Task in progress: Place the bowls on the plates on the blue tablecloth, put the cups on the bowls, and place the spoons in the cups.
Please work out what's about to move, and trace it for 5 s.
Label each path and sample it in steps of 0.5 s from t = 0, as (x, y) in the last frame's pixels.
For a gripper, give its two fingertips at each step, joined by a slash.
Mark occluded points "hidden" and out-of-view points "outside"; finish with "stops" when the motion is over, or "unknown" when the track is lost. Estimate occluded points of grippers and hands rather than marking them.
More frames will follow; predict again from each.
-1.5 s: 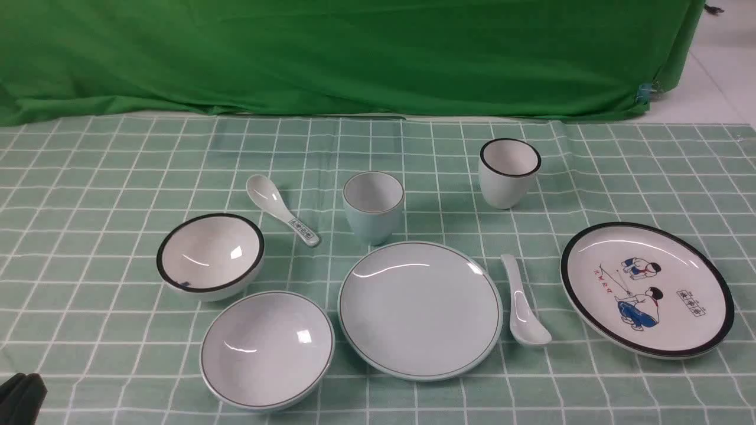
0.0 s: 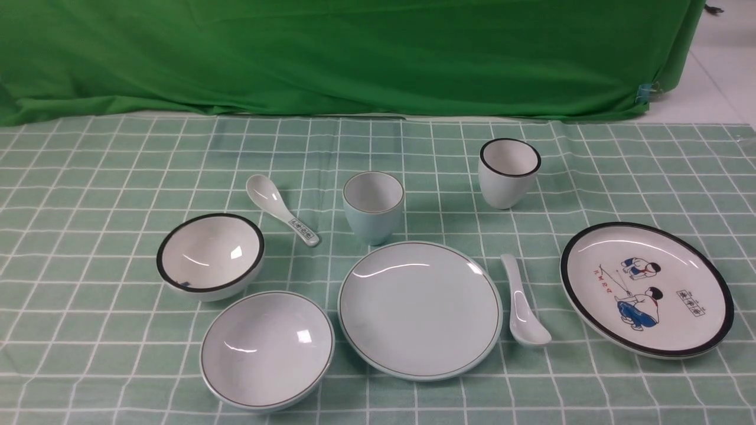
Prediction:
pale blue bowl: (267, 351) (267, 351) (267, 351) (267, 351) (300, 297) (350, 286) (401, 289) (422, 290) stops
pale blue cup: (373, 207) (373, 207) (373, 207) (373, 207) (373, 207) (373, 207) (373, 207) (373, 207) (373, 207) (380, 214) (406, 240)
robot's left gripper: outside (137, 310)/(139, 309) (207, 310)/(213, 311) (196, 341)/(236, 346) (222, 304)/(224, 304) (368, 262)/(370, 262) (375, 284)/(380, 284) (339, 191)/(379, 188) (333, 188)/(369, 186) (349, 194)/(353, 194) (384, 226)/(386, 227)
robot's right gripper: outside outside outside (749, 334)/(753, 333) (747, 330)/(754, 328) (746, 330)/(754, 328) (745, 329)/(754, 327) (744, 328)/(755, 326) (743, 328)/(755, 325) (743, 320)/outside (742, 313)/outside

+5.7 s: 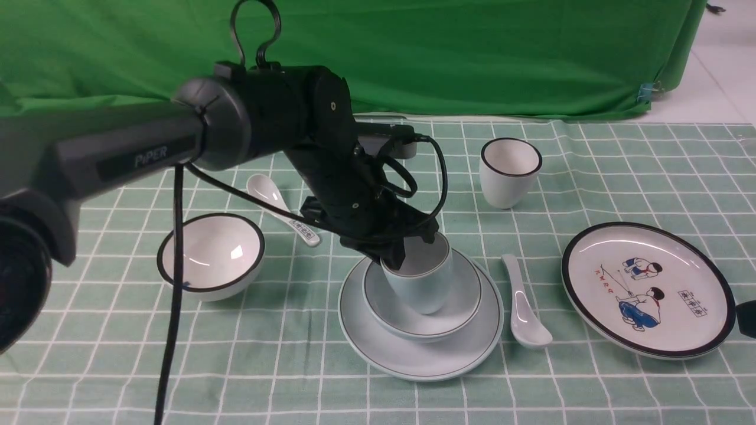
plain white spoon: (524, 306) (524, 306) (524, 306) (524, 306) (531, 307) (509, 231) (465, 220) (419, 230) (417, 240) stops
robot's left gripper: (394, 260)/(397, 261) (378, 245)/(410, 253) (330, 163)/(331, 163) (218, 221)/(219, 221) (194, 222)/(195, 222) (194, 219)/(195, 220) (202, 207)/(203, 207) (201, 206)/(202, 207) (201, 206)/(202, 207) (201, 206)/(202, 207) (191, 235)/(192, 235)
robot's right gripper: (742, 313)/outside (723, 304)/(740, 301) (554, 236)/(582, 228) (505, 260)/(541, 253) (488, 272)/(511, 266) (496, 179)/(512, 176) (426, 120)/(444, 114) (395, 181)/(411, 174) (388, 201)/(414, 188) (577, 208)/(580, 206) outside

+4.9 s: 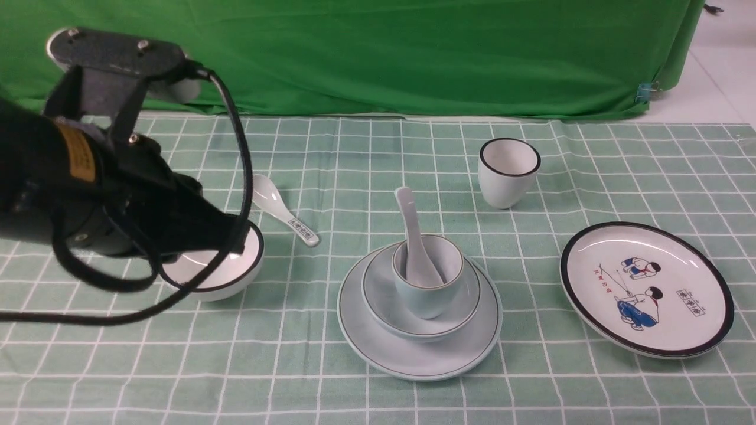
robot's left gripper: (197, 220)/(199, 220) (114, 314)/(115, 314) (56, 263)/(57, 263) (25, 315)/(27, 315) (22, 375)/(23, 375) (29, 386)/(31, 386) stops

